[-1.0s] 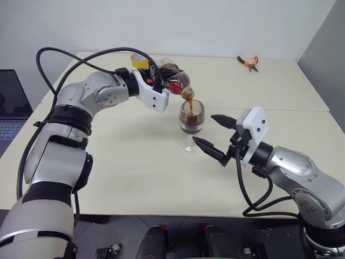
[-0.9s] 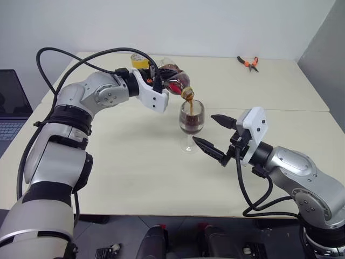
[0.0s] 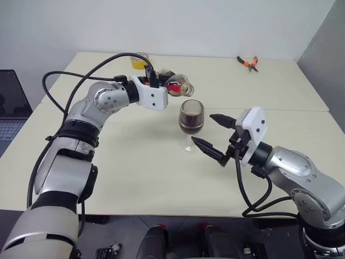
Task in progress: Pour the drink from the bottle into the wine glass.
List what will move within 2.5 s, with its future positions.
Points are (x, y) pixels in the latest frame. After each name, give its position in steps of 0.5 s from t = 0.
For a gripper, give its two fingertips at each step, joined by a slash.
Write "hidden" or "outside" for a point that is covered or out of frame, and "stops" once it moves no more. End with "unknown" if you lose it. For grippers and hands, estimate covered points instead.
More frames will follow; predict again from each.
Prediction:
clear plastic cola bottle with red label: (171, 84) (145, 86) (127, 103) (125, 107) stops
left gripper: (175, 74)/(165, 90) (137, 86)/(151, 95) (117, 106)/(134, 107) (113, 111)/(133, 111) (113, 112)/(135, 113) (107, 119)/(133, 122)
right gripper: (209, 115)/(191, 137) (208, 113)/(189, 137) (201, 111)/(183, 138) (202, 117)/(186, 144) (207, 127)/(191, 152) (213, 133)/(198, 157)

